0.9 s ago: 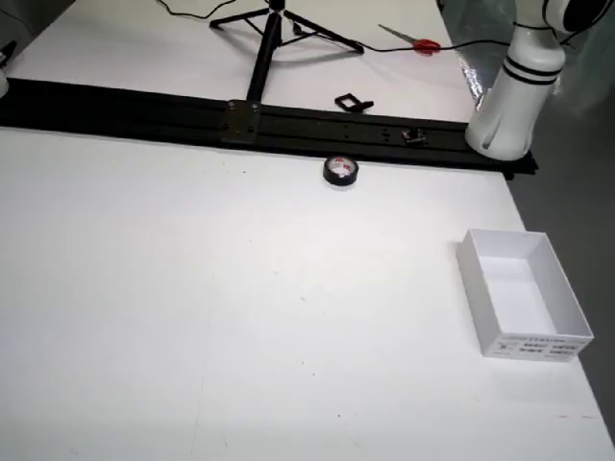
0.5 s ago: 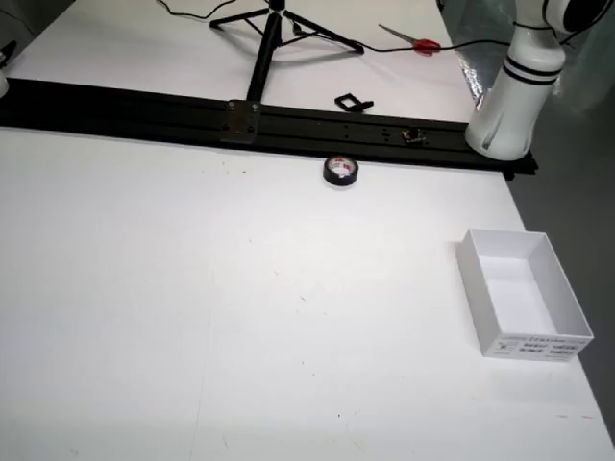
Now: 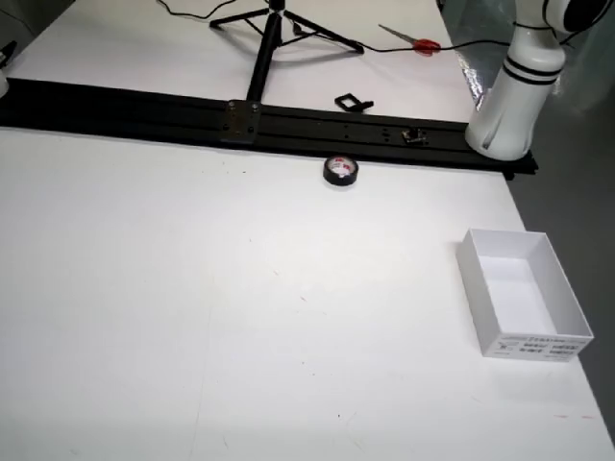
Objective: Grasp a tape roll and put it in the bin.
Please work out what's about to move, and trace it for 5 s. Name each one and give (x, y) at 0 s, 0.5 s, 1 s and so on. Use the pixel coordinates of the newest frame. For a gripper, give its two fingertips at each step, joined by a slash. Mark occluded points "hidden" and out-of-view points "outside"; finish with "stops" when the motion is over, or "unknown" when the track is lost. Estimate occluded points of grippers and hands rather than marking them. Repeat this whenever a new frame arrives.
black tape roll: (340, 171) (340, 171) (340, 171) (340, 171) (340, 171) (340, 171) (341, 173) (349, 176) (377, 168) (454, 189) (519, 223)
gripper: outside (326, 38)/(337, 38) (350, 109)/(357, 90) (352, 144)/(354, 121) (341, 169)/(341, 144) (336, 184)/(336, 160) (338, 185)/(338, 181) (342, 184)/(342, 183) (381, 162)/(381, 162) (456, 176)/(455, 176) (547, 215)/(547, 215)

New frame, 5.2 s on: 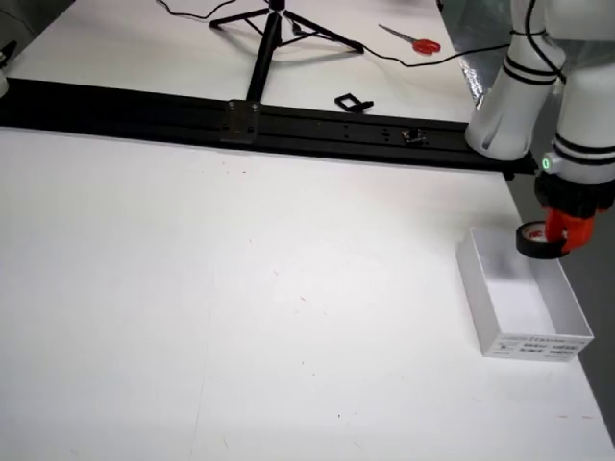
black tape roll: (543, 240) (525, 267) (510, 293) (507, 298) stops
gripper: (565, 232)/(564, 231) (551, 266)/(551, 266) (538, 283)/(526, 273) (532, 276)/(532, 276) (537, 224)/(536, 224) (467, 143)/(467, 143) (387, 97)/(387, 97) (331, 61)/(331, 61) (295, 13)/(295, 13) outside outside

